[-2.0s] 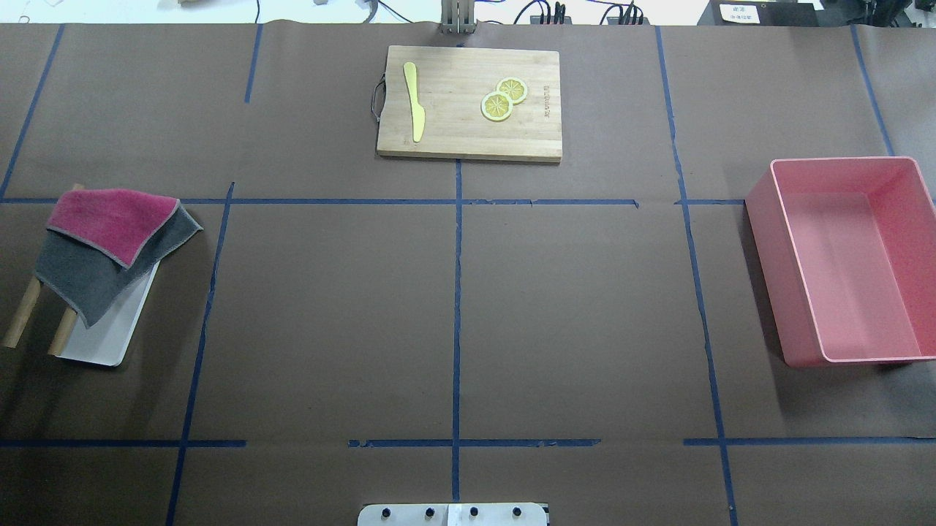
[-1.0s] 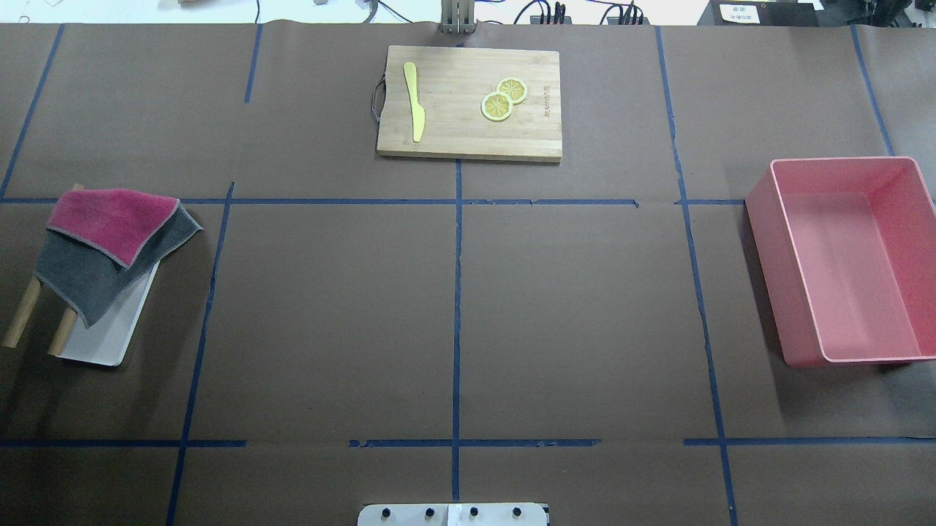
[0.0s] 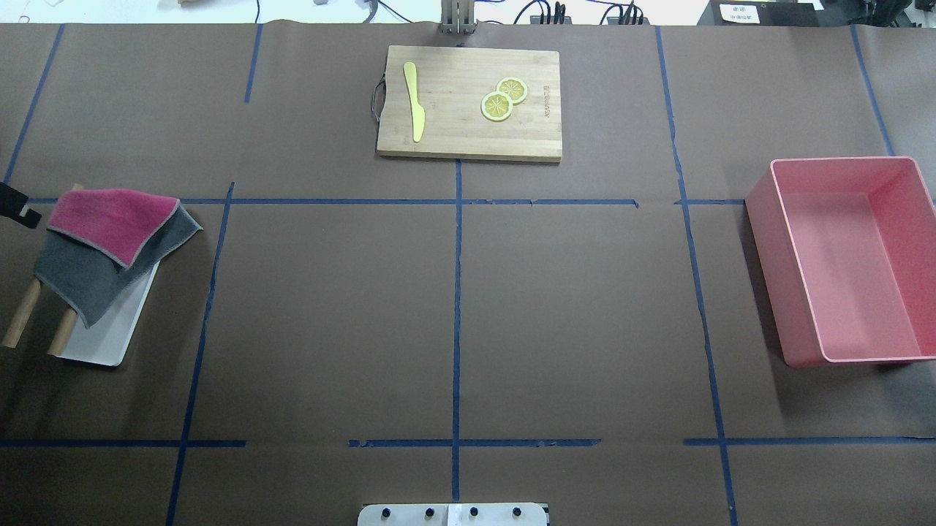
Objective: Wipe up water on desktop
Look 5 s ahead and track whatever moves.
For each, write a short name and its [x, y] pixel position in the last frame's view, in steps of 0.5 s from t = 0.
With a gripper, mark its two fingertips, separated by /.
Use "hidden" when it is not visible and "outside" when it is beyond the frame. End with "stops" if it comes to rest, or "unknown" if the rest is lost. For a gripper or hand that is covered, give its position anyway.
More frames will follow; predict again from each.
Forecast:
pink and grey cloth: [111, 245] [111, 245] [114, 247] [116, 247] [131, 241] [190, 224] [272, 227] [372, 246] [447, 260] [462, 258] [475, 261]
robot's left gripper: outside/[27, 221] [29, 218]/[76, 224] [56, 219]/[75, 222] [63, 220]/[66, 220] [65, 215]/[67, 215] [119, 182]/[121, 182] [277, 200]/[280, 199] [382, 218]/[384, 217] [429, 208]/[431, 206] [452, 203]/[454, 201] [463, 216]/[465, 214]
robot's right gripper: outside outside outside outside outside outside [816, 231]/[858, 216] [664, 227]/[708, 211] [534, 269]/[584, 246] [476, 312]/[528, 283] [455, 319]/[508, 289]

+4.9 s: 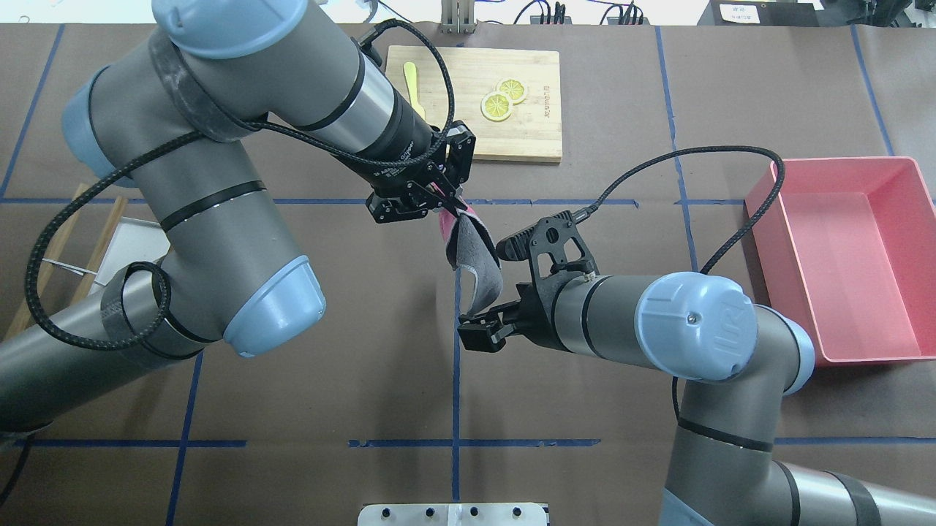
pink and grey cloth: [472, 257] [480, 268] [481, 270] [495, 272] [508, 274] [546, 290] [622, 326] [609, 338] [543, 334] [566, 332] [624, 330]
robot's left gripper: [459, 210]/[461, 208] [468, 224]/[470, 222] [470, 230]/[472, 228] [470, 232]/[474, 229] [450, 232]/[486, 203] [389, 190]/[437, 147] [319, 169]/[367, 132] [243, 144]/[292, 112] [167, 137]/[219, 113] [115, 132]/[169, 115] [88, 137]/[147, 122]
robot's right gripper: [459, 322]/[511, 292] [456, 294]/[510, 266] [459, 284]/[506, 260] [481, 276]/[486, 273] [498, 278]/[501, 277] [559, 310]/[562, 309] [653, 339]/[656, 338] [611, 343]/[614, 343] [511, 337]/[514, 337] [592, 330]/[594, 330] [670, 335]/[672, 334]

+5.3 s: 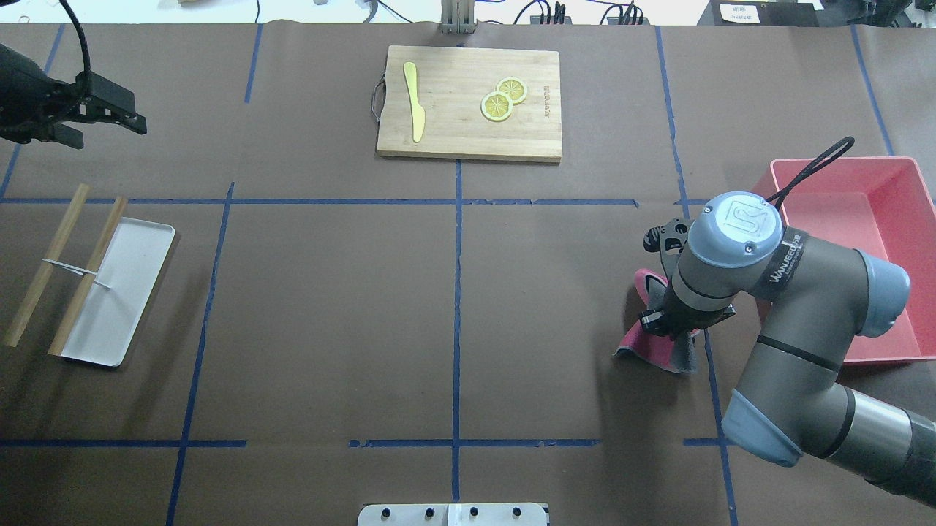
pink and grey cloth: [658, 329] [587, 341] [526, 341] [619, 326] [742, 301] [864, 267] [893, 265] [909, 266] [847, 291] stops
robot's left gripper: [73, 141]/[133, 130] [66, 143]/[126, 133] [65, 143]/[125, 134] [63, 144]/[123, 134] [44, 144]/[106, 136] outside/[61, 143] outside/[58, 144] outside/[58, 144] outside/[56, 146] outside/[7, 159] outside
robot's right gripper: [642, 344]/[644, 344] [521, 353]/[524, 353] [534, 344]/[536, 344] [656, 337]/[658, 336] [749, 298]/[751, 298] [914, 271]/[917, 271] outside [930, 264]/[933, 263] [891, 278]/[915, 273] [924, 235]/outside outside

